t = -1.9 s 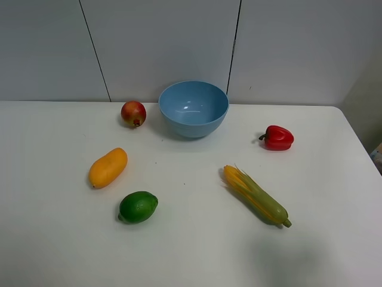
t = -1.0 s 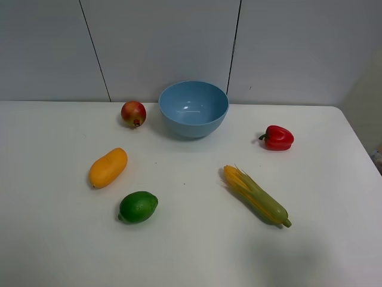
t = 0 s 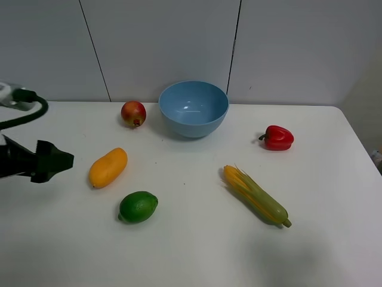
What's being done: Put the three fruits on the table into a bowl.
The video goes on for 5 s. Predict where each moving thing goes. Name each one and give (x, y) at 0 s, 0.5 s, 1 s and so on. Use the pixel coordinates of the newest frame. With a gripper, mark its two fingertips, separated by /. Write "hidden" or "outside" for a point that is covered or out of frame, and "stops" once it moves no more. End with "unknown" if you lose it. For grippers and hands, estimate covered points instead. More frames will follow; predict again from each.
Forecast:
orange mango: (108, 168) (108, 168) (108, 168) (108, 168) (110, 149) (118, 125) (155, 100) (180, 90) (184, 91) (200, 112) (194, 110)
black robot gripper: (72, 166)/(73, 156) (95, 168)/(89, 158) (119, 171)/(104, 159) (121, 180)/(102, 163) (124, 162)/(104, 144) (133, 137)/(113, 121) (170, 113)/(149, 98) (195, 102)/(173, 89) (199, 102)/(176, 90) (201, 91)/(172, 79) (154, 72)/(119, 62)

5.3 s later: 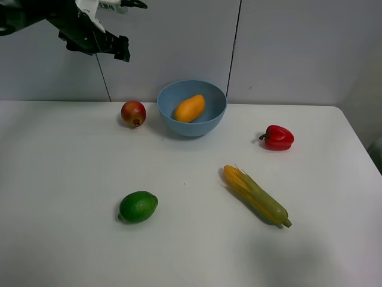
red pomegranate: (133, 114) (133, 114) (133, 114) (133, 115) (145, 111) (163, 105) (180, 99) (196, 116) (197, 119) stops
black robot gripper: (126, 61)/(88, 51) (141, 104)/(109, 95) (148, 114)/(117, 105) (146, 122)/(120, 113) (156, 121)/(133, 112) (174, 115)/(151, 106) (193, 109)/(169, 99) (200, 102)/(170, 93) (178, 130)/(145, 117) (152, 162)/(117, 145) (141, 190)/(108, 169)

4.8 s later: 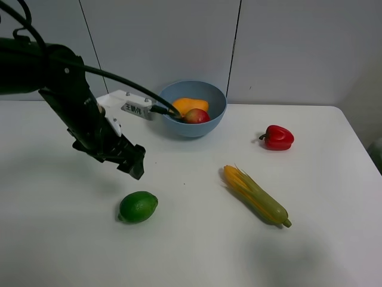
green lime: (138, 207) (138, 207) (138, 207) (145, 183) (156, 132) (179, 78) (182, 94) (178, 102) (174, 108) stops
black robot gripper: (138, 179)/(103, 159) (143, 201)/(114, 179) (148, 224)/(125, 199) (156, 201)/(134, 178) (167, 146)/(146, 126) (190, 89)/(168, 75) (194, 102)/(172, 90) outside outside outside outside

